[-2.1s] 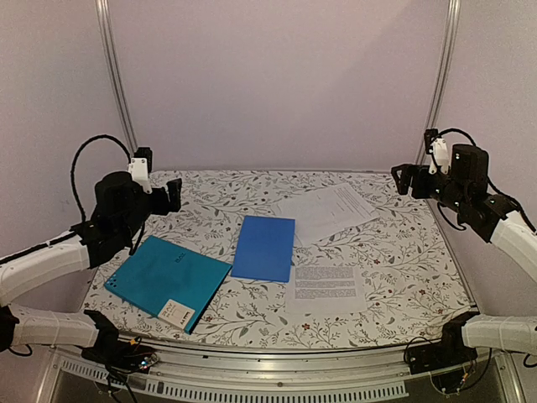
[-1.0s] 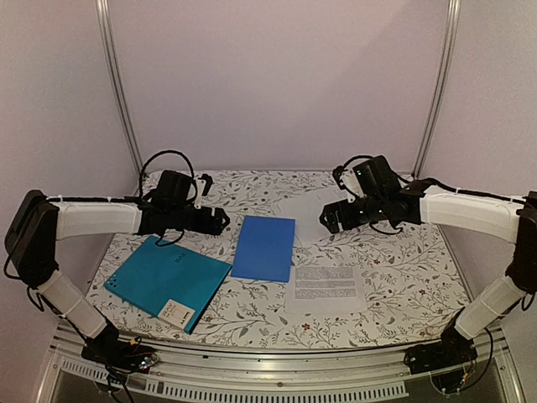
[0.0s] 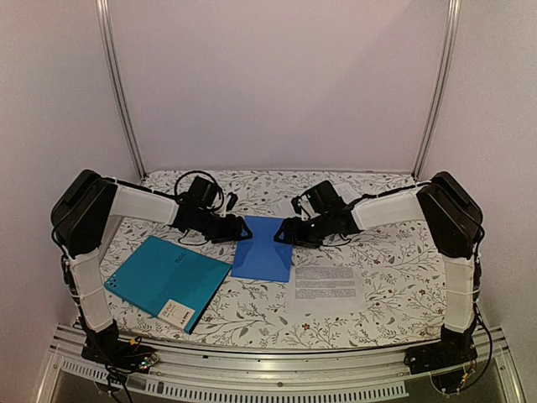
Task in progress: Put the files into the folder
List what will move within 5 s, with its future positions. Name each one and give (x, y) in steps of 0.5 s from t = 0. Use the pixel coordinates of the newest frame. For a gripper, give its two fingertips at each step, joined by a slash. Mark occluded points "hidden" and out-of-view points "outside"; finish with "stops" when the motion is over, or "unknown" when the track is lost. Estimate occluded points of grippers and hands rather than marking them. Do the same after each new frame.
blue folder: (264, 248) (277, 251) (290, 251) (296, 252) (299, 254) (294, 257) (288, 260) (279, 254) (276, 245) (281, 241) (284, 249)
white sheet with dense printed paragraphs: (326, 290) (330, 292) (332, 293) (333, 294) stops
robot's left gripper: (237, 238)/(252, 236) (251, 248)/(260, 247) (233, 223)/(250, 235) (235, 229)/(248, 261) (258, 231)/(266, 259) (265, 232)/(268, 241) (258, 227)/(258, 227) (242, 220)/(242, 220) (241, 223)/(241, 223) (246, 224)/(246, 224) (250, 231)/(250, 231)
robot's right gripper: (276, 238)/(294, 242) (292, 239)/(299, 243) (301, 218)/(301, 218) (302, 212)/(302, 212) (303, 216)/(303, 216) (303, 217)/(303, 217) (300, 205)/(308, 227) (317, 187)/(332, 208) (323, 199)/(341, 212) (313, 216)/(333, 222) (289, 252)/(310, 247)

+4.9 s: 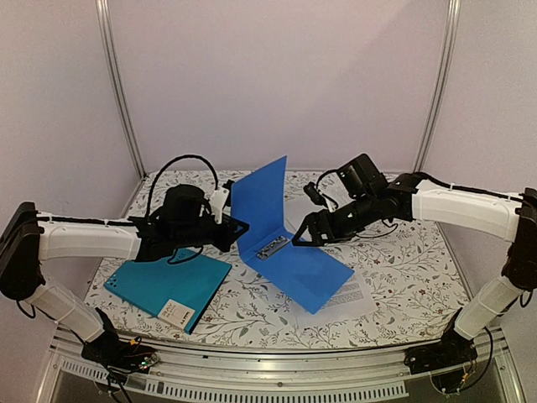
blue folder: (282, 243) (290, 267) (292, 265) (288, 266) (280, 266) (277, 266) (277, 269) (277, 263) (276, 256) (278, 263) (285, 267)
robot's left gripper: (249, 227)/(249, 227) (259, 248)/(259, 248) (268, 246)/(268, 246) (262, 246)/(263, 247) (259, 242)/(262, 242) (242, 232)/(254, 230) (238, 236)/(252, 236) (236, 238)/(250, 239) (240, 239)/(254, 241) (245, 228)/(259, 229) (263, 234)/(276, 232)
robot's right gripper: (294, 242)/(314, 240) (289, 265)/(308, 258) (297, 272)/(315, 263) (294, 278)/(310, 269) (285, 295)/(298, 286) (283, 292)/(295, 285) (281, 294)/(293, 286) (279, 287)/(292, 278) (275, 267)/(289, 258) (285, 289)/(295, 282) (286, 293)/(296, 286)

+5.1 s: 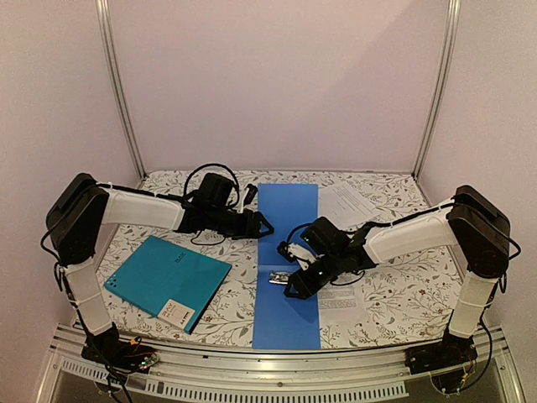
blue folder: (287, 268) (287, 268) (288, 269) (288, 269) (288, 267) (290, 265) (298, 270) (299, 267) (288, 256) (293, 273) (292, 267)
white sheet with dense printed paragraphs: (324, 300) (324, 300) (324, 300) (324, 300) (324, 300) (324, 300) (326, 301) (329, 302) (329, 302) (332, 306) (332, 306)
robot's left gripper: (260, 232)/(274, 231) (243, 233)/(263, 235) (242, 251)/(259, 256) (257, 265)/(273, 269) (265, 266)/(281, 268) (265, 274)/(282, 276) (283, 294)/(295, 303) (283, 297)/(296, 308) (271, 281)/(286, 291) (237, 289)/(253, 304) (209, 269)/(229, 285)
robot's right gripper: (286, 294)/(295, 287) (286, 293)/(295, 286) (282, 282)/(291, 276) (290, 253)/(299, 249) (292, 256)/(300, 254) (291, 260)/(299, 258) (291, 258)/(298, 257) (290, 256)/(298, 255) (293, 268)/(303, 266) (288, 271)/(299, 268) (289, 257)/(300, 254)

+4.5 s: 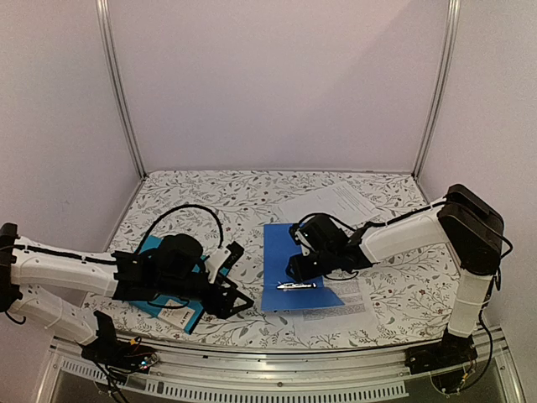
blue folder: (293, 273) (292, 267) (292, 264) (293, 267) (295, 277) (296, 286) (296, 288) (286, 276) (282, 269) stops
white sheet with dense printed paragraphs: (332, 306) (332, 306) (332, 306) (332, 306) (332, 306) (332, 306) (332, 306) (325, 301) (321, 299) stops
robot's left gripper: (237, 289)/(253, 304) (209, 269)/(229, 285) (213, 253)/(237, 263) (224, 244)/(248, 250) (238, 249)/(264, 255) (257, 269)/(280, 272) (264, 264)/(284, 268) (243, 269)/(263, 271) (241, 261)/(260, 262) (259, 265)/(275, 266) (262, 270)/(273, 271)
robot's right gripper: (288, 271)/(299, 268) (289, 257)/(300, 254) (286, 256)/(298, 251) (288, 259)/(302, 251) (298, 305)/(310, 293) (303, 319)/(314, 309) (294, 311)/(305, 303) (282, 295)/(292, 290) (276, 288)/(287, 283) (286, 271)/(297, 267) (292, 273)/(302, 269)

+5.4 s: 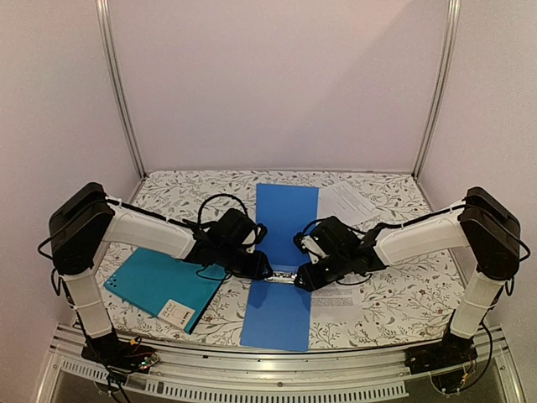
robot's left gripper: (262, 272)/(272, 273) (264, 269)/(272, 270) (266, 271)/(270, 271) (266, 270)/(273, 270) (269, 263)/(274, 263) (268, 264)/(273, 264) stops

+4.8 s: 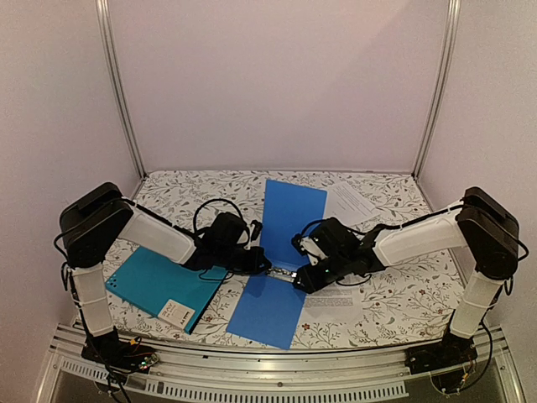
robot's right gripper: (295, 285)/(305, 280) (286, 270)/(301, 260) (285, 279)/(295, 269) (285, 278)/(292, 271) (286, 276)/(290, 271) (286, 276)/(290, 271) (286, 276)/(290, 271) (286, 275)/(291, 270) (286, 275)/(290, 271) (286, 274)/(290, 270) (298, 272)/(305, 265)

